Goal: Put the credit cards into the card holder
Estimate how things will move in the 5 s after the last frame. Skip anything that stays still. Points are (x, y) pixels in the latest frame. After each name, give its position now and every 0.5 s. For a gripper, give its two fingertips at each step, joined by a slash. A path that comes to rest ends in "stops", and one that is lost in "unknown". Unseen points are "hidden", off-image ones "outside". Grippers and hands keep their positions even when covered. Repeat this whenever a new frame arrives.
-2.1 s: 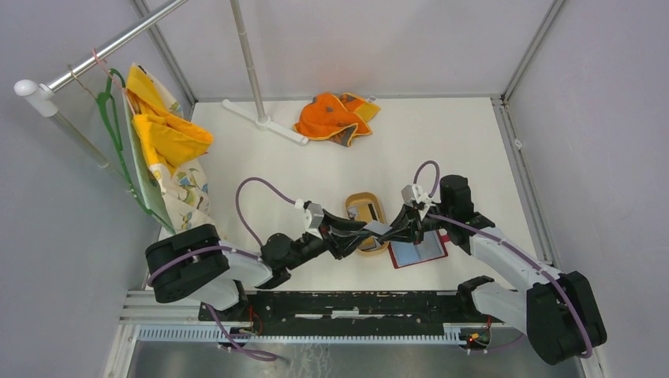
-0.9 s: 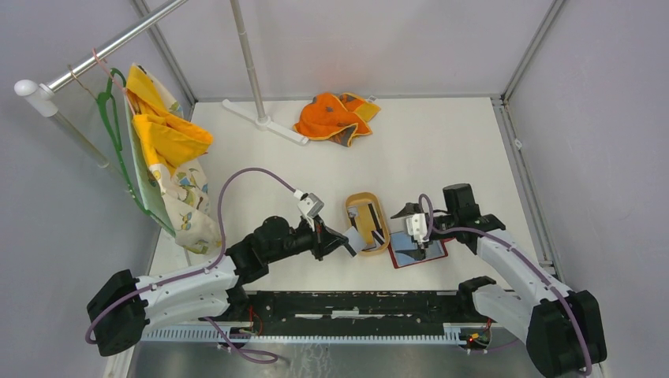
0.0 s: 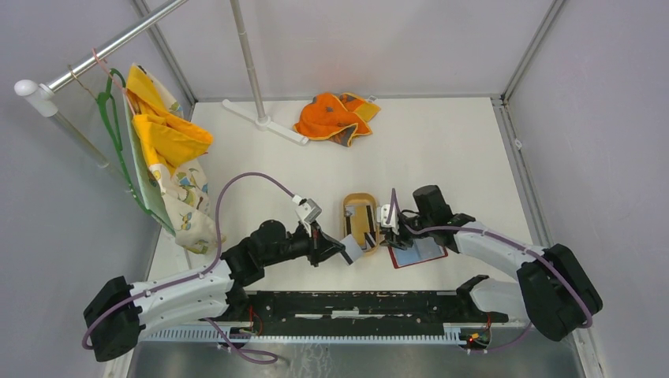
gray credit card with black stripe: (351, 249) (352, 254) (352, 258) (351, 258) (351, 259) (354, 258) (363, 256) (372, 249) (371, 244) stops
oval wooden tray: (361, 223) (354, 223) (345, 220) (336, 214) (326, 209) stops
robot's left gripper: (345, 247)/(345, 247) (344, 249)/(344, 249) (353, 251)/(353, 251) (352, 252)/(352, 252) (346, 253)/(346, 253) (348, 254)/(348, 254) (360, 251)/(360, 251) (367, 245)/(367, 245) (362, 235)/(367, 247) (355, 234)/(362, 246) (367, 238)/(367, 238)
robot's right gripper: (379, 244)/(379, 234) (364, 243)/(366, 230) (377, 246)/(372, 218) (372, 244)/(372, 241) (348, 235)/(349, 232) (356, 203)/(357, 195) (383, 241)/(380, 216) (373, 256)/(369, 240) (369, 250)/(369, 250) stops

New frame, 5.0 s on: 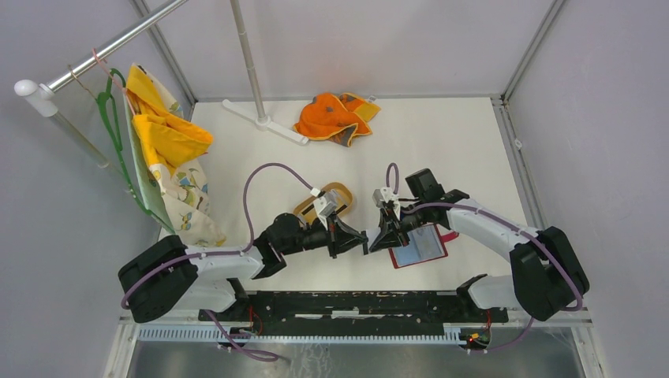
gray credit card with black stripe: (372, 240) (368, 242) (381, 248) (395, 250) (396, 251) (389, 252) (383, 256) (382, 259) stops
red card holder with clear sleeves: (417, 246) (417, 246) (417, 246) (417, 247) (412, 249) (400, 256) (393, 260) stops
robot's left gripper: (368, 238)/(368, 238) (362, 238)/(362, 238) (379, 244)/(379, 244) (391, 246)/(391, 246) (390, 246)/(390, 246) (387, 247)/(387, 247) (375, 251)/(375, 251) (375, 255)/(375, 255) stops
robot's right gripper: (369, 249)/(369, 248) (395, 229)/(395, 210) (434, 218)/(436, 213) (439, 230)/(440, 224) (433, 234)/(435, 229) (422, 242)/(422, 236) (413, 246)/(413, 239) stops

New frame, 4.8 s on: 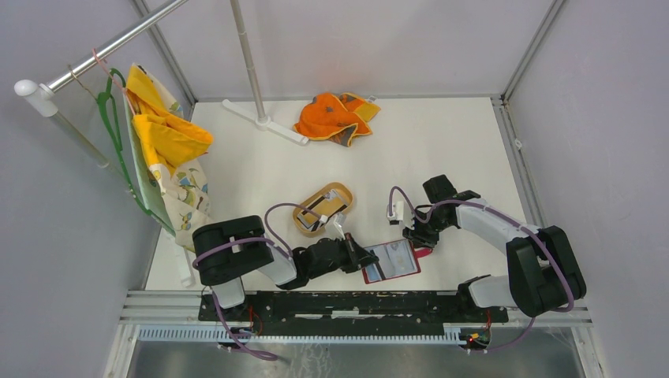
gray credit card with black stripe: (385, 263) (384, 263) (386, 262) (388, 263) (390, 262) (390, 262) (392, 262) (393, 262) (385, 260) (372, 247) (348, 235)
robot's left gripper: (378, 258)/(378, 258) (376, 259)/(376, 259) (379, 258)/(379, 258) (380, 259)/(380, 259) (383, 259)/(383, 259) (383, 259)/(383, 259) (387, 259)/(387, 259) (387, 258)/(387, 258) (379, 254)/(379, 254) (369, 247)/(369, 247) (340, 231)/(340, 231)
robot's right gripper: (413, 246)/(413, 238) (413, 246)/(413, 238) (413, 246)/(413, 238) (413, 246)/(413, 238) (413, 246)/(413, 238) (413, 246)/(413, 238) (413, 246)/(413, 237) (413, 246)/(413, 236) (412, 246)/(412, 237) (409, 236)/(410, 210) (400, 283)/(386, 259)

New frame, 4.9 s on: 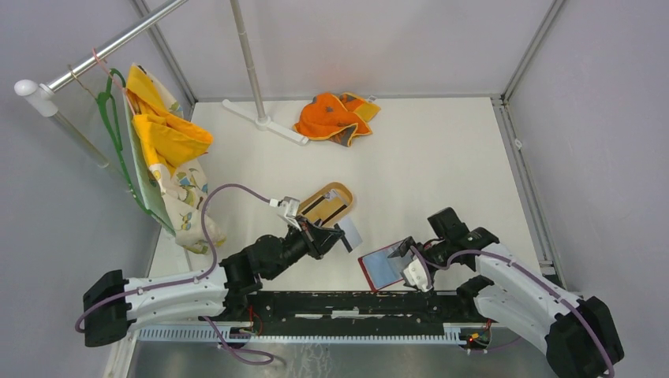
gray credit card with black stripe: (349, 235) (340, 238) (340, 241) (357, 249) (378, 246) (383, 247) (384, 247) (385, 248) stops
red card holder with clear sleeves: (391, 265) (390, 265) (388, 252) stops
robot's left gripper: (343, 231)/(343, 231) (334, 234)/(334, 234) (334, 239)/(334, 239) (352, 244)/(352, 244) (372, 241)/(372, 241) (376, 242)/(376, 242) (377, 243)/(377, 243) (377, 244)/(377, 244) (378, 245)/(378, 245) stops
robot's right gripper: (402, 284)/(387, 258) (394, 284)/(381, 263) (382, 268)/(376, 253) (403, 239)/(401, 218) (416, 254)/(414, 240) stops

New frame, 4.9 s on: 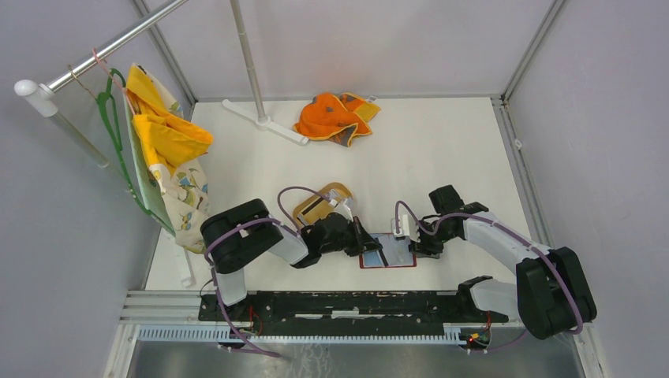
robot's left gripper: (381, 246)/(381, 246) (384, 247)/(384, 247) (385, 248)/(385, 248) (385, 248)/(385, 248) (391, 248)/(391, 248) (391, 248)/(391, 248) (390, 249)/(391, 248) (391, 249)/(392, 249) (390, 249)/(393, 247) (379, 241)/(385, 241) (335, 233)/(351, 241)
robot's right gripper: (416, 256)/(415, 242) (415, 256)/(414, 243) (414, 256)/(413, 243) (414, 256)/(412, 243) (413, 256)/(411, 240) (391, 249)/(389, 238) (381, 262)/(379, 259) (386, 258)/(385, 255) (396, 253)/(395, 251) (400, 243)/(399, 234) (404, 272)/(401, 267)

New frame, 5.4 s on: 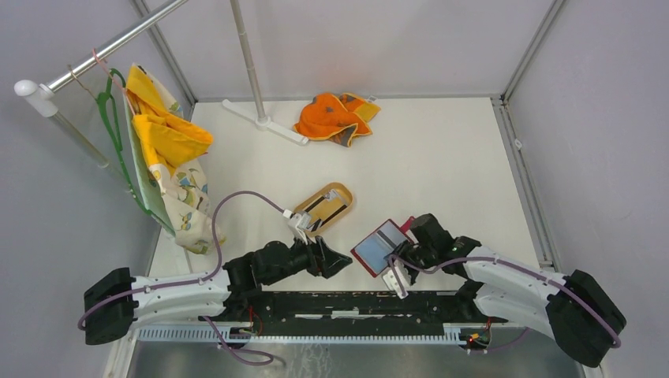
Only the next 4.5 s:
robot's left gripper: (337, 252)/(351, 258) (333, 254)/(350, 255) (345, 254)/(359, 252) (344, 253)/(358, 249) (342, 253)/(355, 250) (359, 243)/(368, 242) (371, 237)/(379, 238) (377, 238)/(381, 239) (380, 243)/(381, 243) (365, 232)/(377, 235)
robot's right gripper: (389, 266)/(385, 259) (394, 239)/(393, 209) (405, 244)/(406, 225) (397, 249)/(396, 237) (394, 251)/(393, 239) (393, 252)/(392, 240) (393, 253)/(392, 242) (398, 241)/(397, 227) (390, 251)/(390, 247) (389, 248)/(389, 245)

